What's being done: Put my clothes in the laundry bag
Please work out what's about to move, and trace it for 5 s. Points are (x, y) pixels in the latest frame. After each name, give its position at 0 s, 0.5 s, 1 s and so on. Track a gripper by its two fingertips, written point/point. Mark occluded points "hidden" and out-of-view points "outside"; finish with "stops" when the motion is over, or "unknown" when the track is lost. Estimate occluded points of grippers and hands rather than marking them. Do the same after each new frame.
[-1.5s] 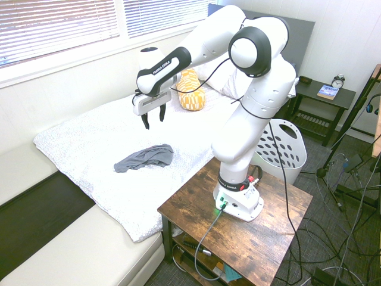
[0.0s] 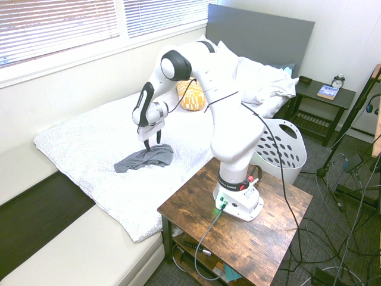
gray garment: (146, 158) (146, 158) (146, 158) (146, 158) (146, 158) (146, 157) (147, 156) (162, 132) (201, 108) (248, 113) (271, 131)
robot gripper: (149, 151)/(158, 144) (148, 154)/(157, 146) (148, 157)/(157, 149) (148, 159)/(157, 151) (150, 158)/(155, 152) (151, 155)/(154, 152) (153, 149)/(155, 146) (162, 117)/(164, 115) (198, 89)/(201, 87) (247, 96)/(249, 93) (269, 115)/(272, 112)

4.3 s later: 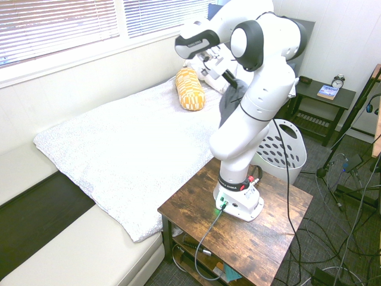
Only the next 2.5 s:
gray garment: (236, 105) (269, 127) (274, 138) (271, 148) hidden hidden
robot gripper: (236, 88)/(238, 86) (267, 110)/(269, 108) (275, 123)/(278, 120) (266, 130)/(275, 123) (264, 130)/(274, 125) (238, 105)/(251, 100)

